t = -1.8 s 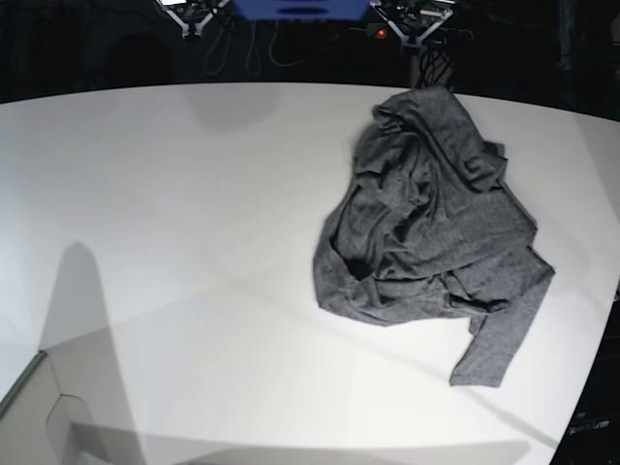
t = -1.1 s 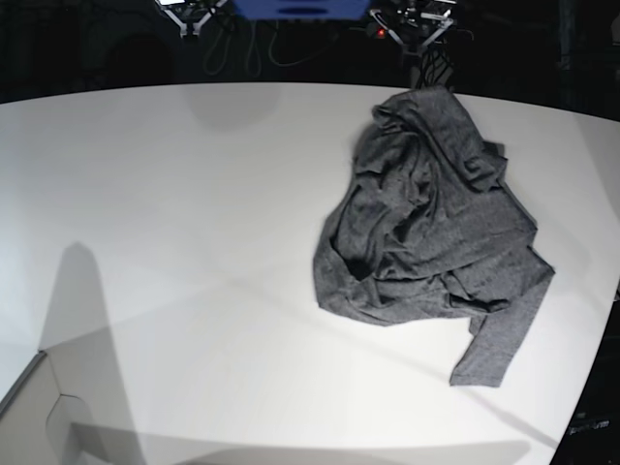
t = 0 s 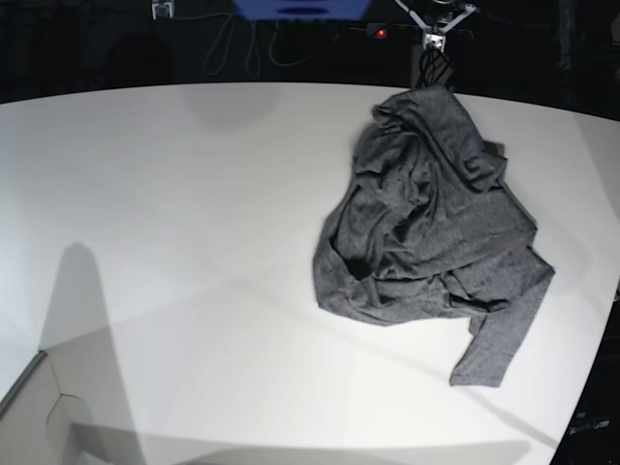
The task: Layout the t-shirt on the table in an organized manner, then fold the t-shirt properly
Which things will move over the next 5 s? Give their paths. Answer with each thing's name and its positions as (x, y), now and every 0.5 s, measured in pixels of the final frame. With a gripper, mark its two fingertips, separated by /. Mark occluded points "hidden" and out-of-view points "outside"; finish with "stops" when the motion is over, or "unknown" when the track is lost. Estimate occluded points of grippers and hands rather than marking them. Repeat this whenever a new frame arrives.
grey t-shirt: (434, 228) (434, 228) (434, 228) (434, 228) (434, 228) (434, 228) (434, 229) (434, 230) (381, 244) (333, 255) (326, 255)
robot's left gripper: (421, 19)/(421, 19) (421, 16)/(421, 16) (455, 68)/(455, 68) (511, 100)/(511, 100) (570, 116)/(569, 117) (586, 114)/(566, 122) (589, 102)/(570, 111) (589, 100)/(571, 110) (586, 118)/(569, 128) (587, 126)/(570, 137) (614, 249)/(595, 260)
robot's right gripper: outside (151, 14)/(150, 14) (148, 79)/(147, 79) (207, 161)/(206, 161) (306, 232)/(282, 239) (360, 260)/(335, 272) (356, 261)/(332, 273) (314, 305)/(312, 306) (196, 333)/(194, 333) (171, 371)/(169, 371) (164, 358)/(161, 358)

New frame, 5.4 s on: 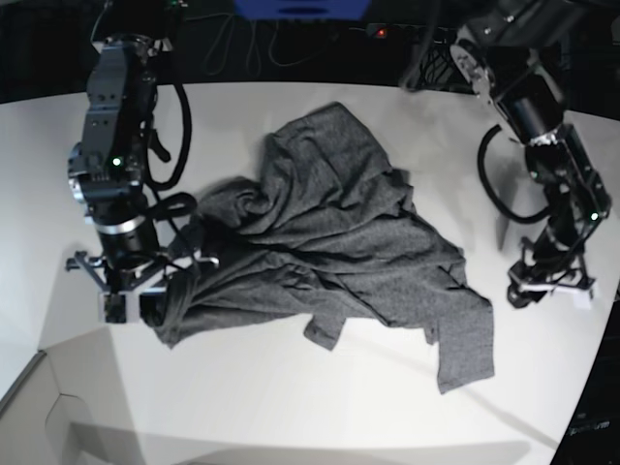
grey t-shirt: (329, 250) (332, 257) (335, 264) (337, 271) (343, 258) (379, 228) (386, 226) (346, 256) (341, 255) (334, 250) (334, 247)
robot's left gripper: (532, 289)/(517, 302) (482, 303)/(467, 316) (471, 316)/(470, 317) (458, 445)/(457, 445) (505, 420)/(504, 420) outside outside outside (570, 392)/(569, 393) (513, 376)/(497, 400) (540, 231)/(518, 246)
robot's right gripper: (157, 323)/(155, 323) (157, 295)/(155, 295) (153, 286)/(151, 286) (143, 283)/(140, 283) (125, 271)/(123, 271) (190, 233)/(188, 233) (169, 278)/(166, 279) (148, 346)/(145, 347) (164, 388)/(162, 388) (139, 365)/(137, 365) (145, 324)/(143, 324)

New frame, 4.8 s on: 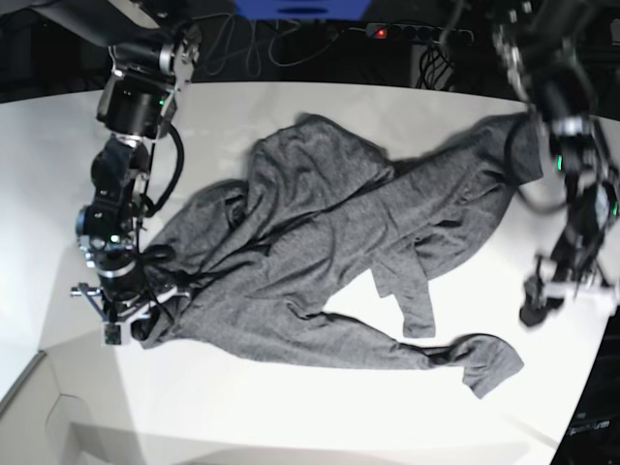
grey t-shirt: (334, 247) (334, 247) (334, 247) (334, 247) (334, 247) (334, 247) (334, 247) (342, 250) (356, 265) (338, 303) (356, 316)
robot's left gripper: (543, 318)/(525, 337) (547, 169)/(529, 186) (540, 173)/(519, 190) (530, 186)/(530, 186) (565, 177)/(561, 181) (555, 170)/(543, 184) (531, 181)/(530, 182) (587, 232)/(585, 233) outside outside outside
robot's right gripper: (143, 336)/(142, 336) (145, 322)/(143, 322) (146, 311)/(145, 311) (146, 307)/(144, 307) (146, 308)/(144, 307) (146, 308)/(144, 307) (145, 307)/(143, 307) (116, 327)/(114, 327) (104, 350)/(102, 349) (62, 411)/(60, 410) (44, 434)/(42, 434)

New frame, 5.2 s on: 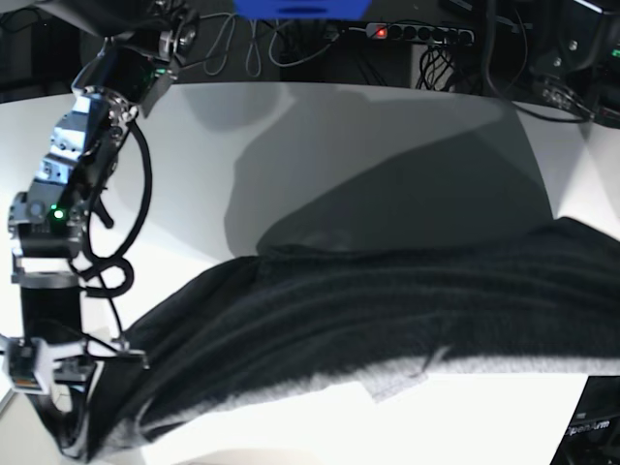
grey t-shirt: (363, 322) (382, 342) (391, 350) (386, 339) (381, 327) (381, 327) (381, 327) (381, 327) (382, 322) (386, 294) (386, 282)
robot's left gripper: outside outside outside outside/(610, 426) outside outside outside outside outside outside (585, 232)/(569, 254)
robot's right gripper: (67, 447)/(65, 447) outside outside (196, 443)/(172, 442) (192, 360)/(158, 362) (219, 315)/(184, 319) (288, 242)/(256, 250) (289, 261)/(258, 267) (275, 263)/(274, 263) (289, 274)/(287, 274) (262, 292)/(260, 292)

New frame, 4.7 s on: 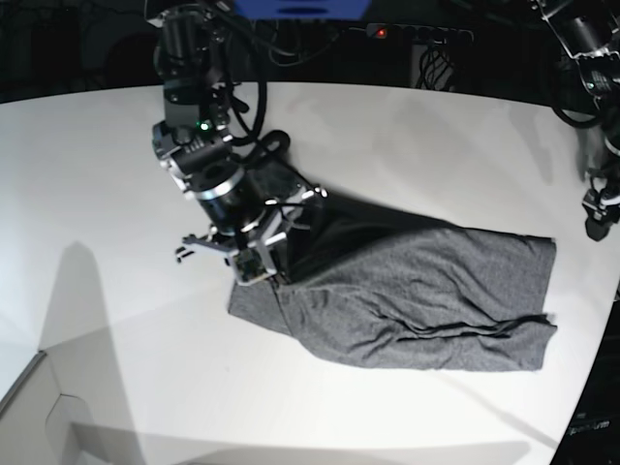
grey t-shirt: (387, 281) (384, 283) (378, 284) (369, 291) (356, 291) (356, 291) (356, 291) (356, 290) (371, 274) (392, 250) (402, 238)
robot's left gripper: (609, 215)/(597, 239) (564, 235)/(549, 258) (536, 273)/(535, 274) (542, 409)/(541, 410) (484, 423)/(476, 431) (482, 338)/(465, 351) (456, 301)/(437, 312) (434, 285)/(432, 286) (588, 261)/(587, 262) outside outside
robot's right gripper: (283, 279)/(281, 280) (263, 285)/(261, 285) (264, 283)/(262, 284) (263, 277)/(262, 277) (259, 272)/(257, 273) (259, 277)/(257, 278) (260, 275)/(258, 275) (260, 274)/(258, 275) (299, 247)/(297, 248) (367, 194)/(365, 195) (343, 151)/(341, 152)

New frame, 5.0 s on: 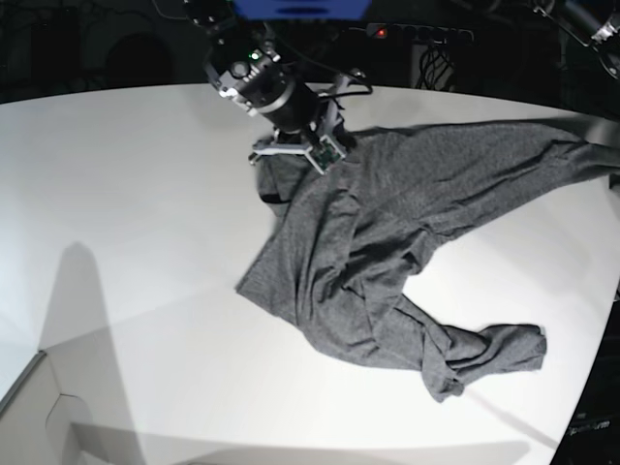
grey t-shirt: (402, 238) (402, 238) (402, 238) (400, 238) (388, 243) (350, 263) (335, 259) (323, 257) stops
robot's left gripper: outside outside outside outside outside (607, 188)/(606, 190) (580, 258)/(578, 259) (597, 230)/(582, 249) (600, 294)/(584, 317) (383, 399)/(350, 409) (377, 368)/(345, 380)
robot's right gripper: (345, 152)/(343, 153) (354, 140)/(327, 161) (335, 149)/(309, 167) (299, 198)/(297, 199) (198, 323)/(195, 324) (112, 316)/(110, 316) (99, 275)/(98, 275) (97, 258)/(87, 258) (81, 261)/(54, 257) (164, 217)/(133, 224) (176, 202)/(146, 209)

